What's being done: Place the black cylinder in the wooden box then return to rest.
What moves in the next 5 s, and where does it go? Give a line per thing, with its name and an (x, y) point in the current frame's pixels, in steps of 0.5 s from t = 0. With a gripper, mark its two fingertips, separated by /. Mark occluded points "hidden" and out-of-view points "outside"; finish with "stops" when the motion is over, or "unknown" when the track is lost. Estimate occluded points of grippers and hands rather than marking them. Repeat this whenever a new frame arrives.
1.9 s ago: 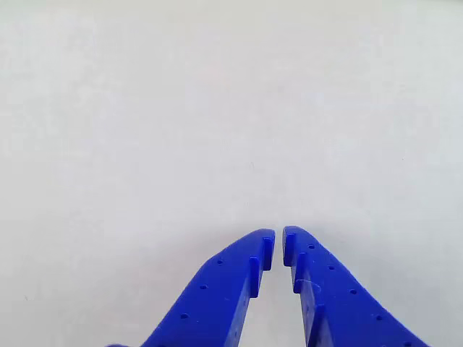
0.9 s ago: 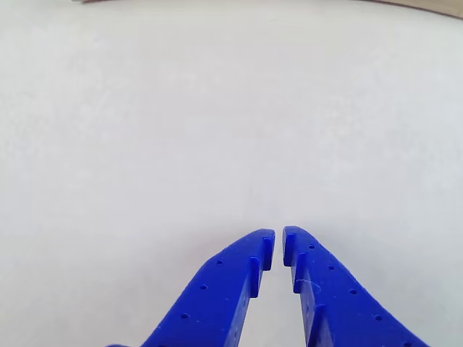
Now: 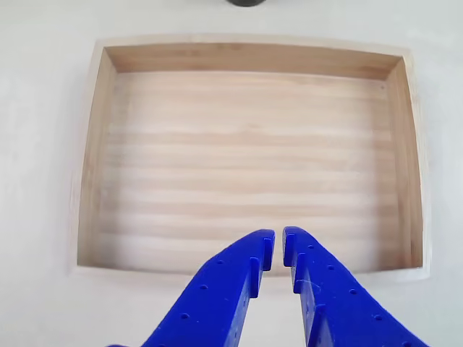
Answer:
black cylinder: (246, 1) (242, 58) (188, 118) (181, 168) (175, 175) (169, 182) (161, 202) (198, 233) (198, 249) (211, 253) (225, 258)
blue gripper: (271, 232)/(287, 230) (187, 224)/(287, 230) (117, 226)/(287, 230) (110, 227)/(287, 230) (108, 227)/(287, 230) (105, 228)/(287, 230) (99, 228)/(287, 230) (99, 228)/(287, 230) (103, 228)/(287, 230) (130, 226)/(289, 230) (157, 224)/(291, 230)

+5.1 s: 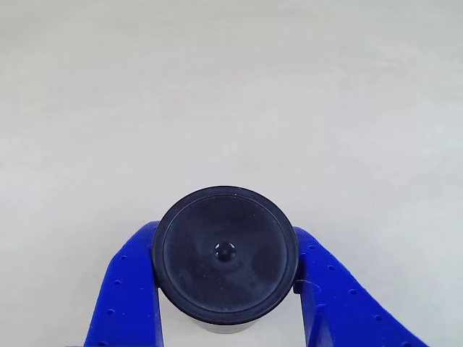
black cylinder: (225, 258) (225, 258) (225, 258) (225, 258) (225, 258) (225, 258) (225, 258) (225, 258) (223, 264) (229, 266) (241, 263)
blue gripper: (157, 224)/(291, 230) (157, 224)/(291, 230) (157, 224)/(291, 230) (157, 224)/(291, 230) (157, 224)/(291, 230) (157, 224)/(291, 230) (157, 224)/(291, 230) (157, 224)/(291, 230) (134, 225)/(290, 230) (114, 226)/(288, 230) (105, 228)/(288, 230)

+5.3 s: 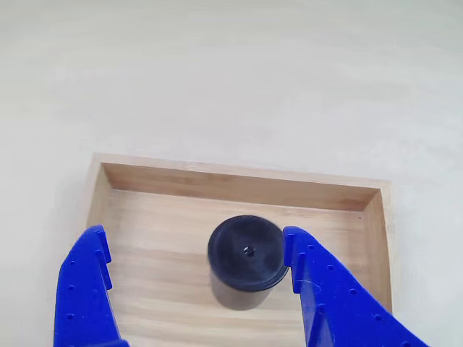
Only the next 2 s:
black cylinder: (247, 261) (265, 178) (256, 87) (252, 27) hidden
blue gripper: (99, 228)/(287, 230) (186, 227)/(287, 230) (266, 232)/(287, 230) (271, 232)/(287, 230) (271, 232)/(287, 230)

